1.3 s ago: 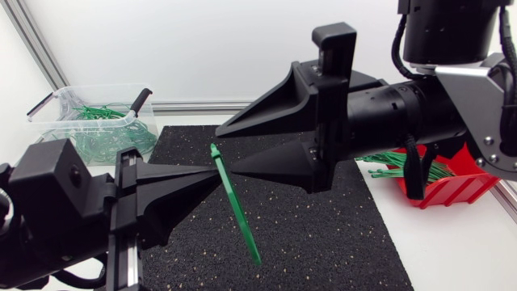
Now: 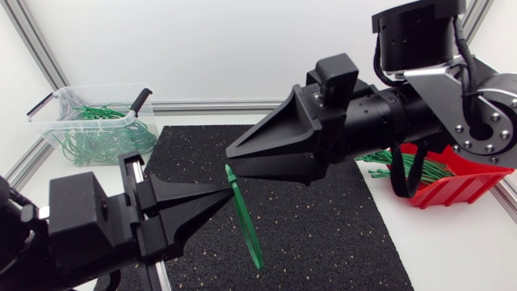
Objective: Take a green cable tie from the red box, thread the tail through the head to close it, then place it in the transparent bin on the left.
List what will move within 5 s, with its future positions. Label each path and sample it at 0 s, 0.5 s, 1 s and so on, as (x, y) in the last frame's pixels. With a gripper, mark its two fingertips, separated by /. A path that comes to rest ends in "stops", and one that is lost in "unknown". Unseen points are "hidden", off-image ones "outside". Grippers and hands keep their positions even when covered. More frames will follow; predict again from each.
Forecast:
green cable tie: (246, 219) (249, 222) (251, 226) (249, 235) (248, 240) (180, 159) (77, 54) (83, 88) (99, 120) stops
robot's left gripper: (237, 192)/(237, 192) (242, 197)/(242, 197) (243, 197)/(243, 197) (244, 204)/(244, 204) (249, 224)/(249, 224) (187, 150)/(187, 150) (46, 25)/(46, 25) (81, 85)/(82, 85) (57, 94)/(92, 93) (61, 110)/(104, 112) (41, 137)/(91, 138)
robot's right gripper: (222, 153)/(232, 173) (223, 166)/(228, 174) (226, 170)/(230, 176) (228, 172)/(229, 172) (236, 171)/(236, 171) (258, 163)/(281, 169) (276, 165)/(303, 167) (289, 169)/(316, 170) (320, 157)/(349, 158) (382, 158)/(417, 157) (397, 170)/(439, 167)

